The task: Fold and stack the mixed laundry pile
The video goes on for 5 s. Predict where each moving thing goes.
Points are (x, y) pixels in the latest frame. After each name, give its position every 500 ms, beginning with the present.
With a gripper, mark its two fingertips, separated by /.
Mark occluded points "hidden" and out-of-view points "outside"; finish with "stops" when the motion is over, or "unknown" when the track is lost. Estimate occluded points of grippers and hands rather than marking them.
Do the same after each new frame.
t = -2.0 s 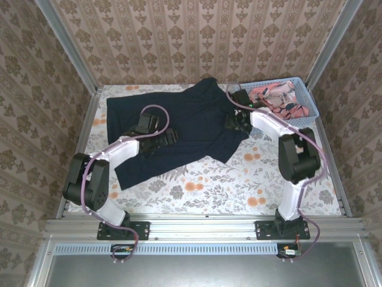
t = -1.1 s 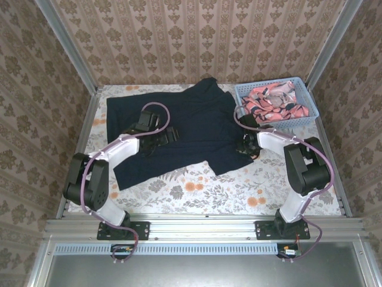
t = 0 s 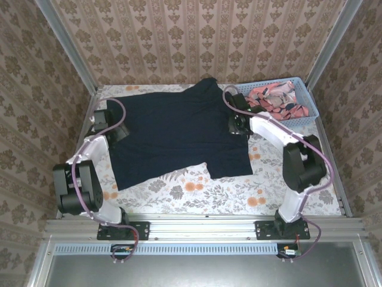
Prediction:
robot's left gripper: (108, 139)/(123, 130) (111, 137)/(117, 131) (111, 131)/(113, 129) (106, 136)/(112, 133) (111, 136)/(111, 135) (99, 131)/(99, 131) (122, 127)/(122, 127) (124, 128)/(124, 128) (119, 116)/(122, 115) (119, 112)/(136, 103) (129, 129)/(146, 120)
robot's right gripper: (236, 129)/(240, 130) (233, 130)/(235, 131) (235, 131)/(237, 131) (235, 131)/(237, 131) (235, 131)/(237, 131) (237, 132)/(239, 132) (235, 128)/(235, 128) (231, 127)/(231, 127) (229, 128)/(240, 129) (240, 170)/(252, 171) (243, 174)/(246, 174)

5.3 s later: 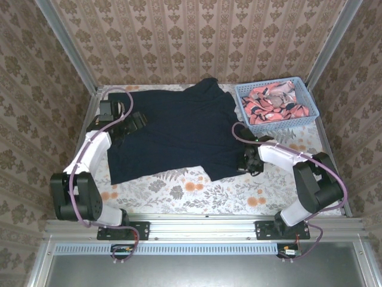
dark navy T-shirt: (173, 132) (174, 132) (174, 132) (174, 132) (174, 132) (174, 132) (175, 129) (176, 123) (177, 117) stops
robot's left gripper: (124, 130)/(142, 121) (115, 174)/(134, 161) (128, 199)/(136, 191) (123, 187)/(132, 178) (124, 194)/(133, 186) (129, 188)/(131, 187) (127, 175)/(127, 175) (116, 152)/(116, 151) (103, 133)/(103, 133) (100, 122)/(116, 110) (117, 136)/(133, 125)
robot's right gripper: (247, 170)/(247, 170) (253, 155)/(253, 155) (249, 152)/(249, 152) (249, 151)/(249, 151) (249, 152)/(249, 152) (249, 153)/(249, 153) (255, 157)/(255, 157) (255, 143)/(255, 143) (236, 106)/(236, 106) (219, 89)/(235, 94) (236, 123)/(249, 125)

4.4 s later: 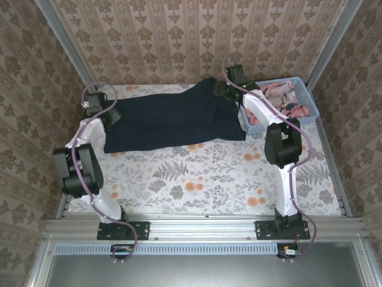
dark navy T-shirt: (176, 118) (176, 118) (175, 118) (174, 119) (173, 119) (173, 118) (173, 119) (174, 119) (175, 122) (177, 127) (180, 137)
robot's left gripper: (103, 123)/(114, 114) (110, 128)/(128, 117) (126, 142)/(139, 131) (118, 144)/(130, 132) (114, 141)/(126, 129) (114, 141)/(126, 128) (114, 140)/(126, 128) (114, 140)/(126, 127) (119, 128)/(135, 118) (157, 134)/(157, 134) (162, 156)/(162, 155)
robot's right gripper: (219, 89)/(229, 92) (235, 113)/(249, 115) (235, 135)/(245, 136) (235, 135)/(242, 135) (230, 140)/(237, 140) (228, 135)/(235, 136) (232, 140)/(232, 140) (242, 137)/(242, 137) (232, 133)/(238, 133) (221, 136)/(224, 136) (233, 155)/(236, 155)

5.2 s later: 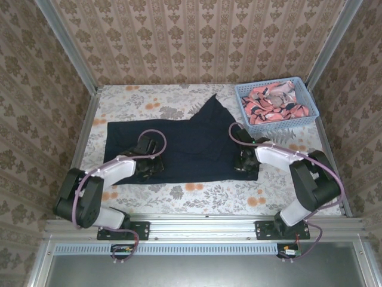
robot's left gripper: (160, 168)/(160, 168) (141, 143)/(154, 135) (135, 134)/(149, 124) (134, 137)/(147, 127) (140, 138)/(152, 130) (194, 134)/(205, 134) (206, 140)/(212, 142) (201, 135)/(201, 135) (176, 137)/(194, 137) (147, 165)/(165, 162) (146, 171)/(165, 167)
robot's right gripper: (240, 168)/(244, 169) (222, 150)/(232, 152) (210, 158)/(219, 160) (210, 146)/(210, 146) (211, 131)/(222, 131) (240, 143)/(251, 145) (242, 144)/(253, 146) (241, 144)/(252, 146) (235, 143)/(245, 145) (235, 155)/(243, 158) (241, 157)/(250, 160)

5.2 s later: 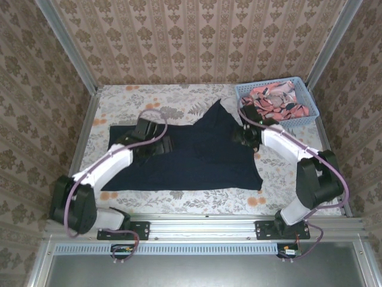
dark navy T-shirt: (184, 154) (184, 154) (184, 154) (184, 154) (184, 154) (184, 154) (185, 154) (186, 153) (184, 150) (184, 157) (183, 164)
robot's left gripper: (149, 150)/(168, 146) (166, 130)/(183, 125) (145, 138)/(162, 130) (135, 137)/(152, 128) (106, 140)/(122, 128) (98, 126)/(108, 117) (108, 131)/(116, 124) (113, 127)/(114, 127) (112, 113)/(112, 113) (108, 134)/(108, 134) (101, 149)/(116, 137)
robot's right gripper: (237, 139)/(246, 142) (216, 104)/(225, 106) (217, 95)/(224, 99) (217, 101)/(220, 103) (217, 100)/(217, 100) (219, 97)/(219, 97) (220, 93)/(220, 94) (220, 94)/(220, 94) (231, 97)/(231, 97) (236, 141)/(236, 141) (236, 158)/(248, 166)

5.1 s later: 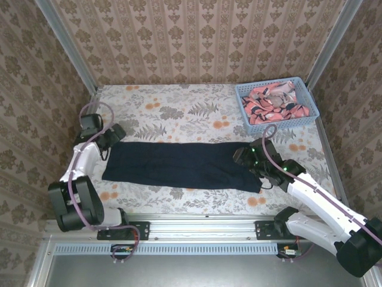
robot's left gripper: (104, 146)/(120, 133) (152, 153)/(166, 147) (153, 156)/(168, 150) (153, 152)/(169, 146) (185, 163)/(196, 163) (200, 176)/(209, 178) (205, 177)/(210, 179) (203, 174)/(203, 174) (190, 176)/(194, 179) (167, 149)/(187, 151) (156, 152)/(175, 149)
robot's right gripper: (238, 156)/(251, 163) (249, 145)/(257, 149) (247, 146)/(248, 146) (248, 141)/(254, 144) (249, 141)/(258, 145) (240, 159)/(249, 163) (238, 161)/(247, 165) (239, 162)/(247, 165) (241, 163)/(248, 166) (243, 155)/(251, 158) (246, 148)/(251, 150)

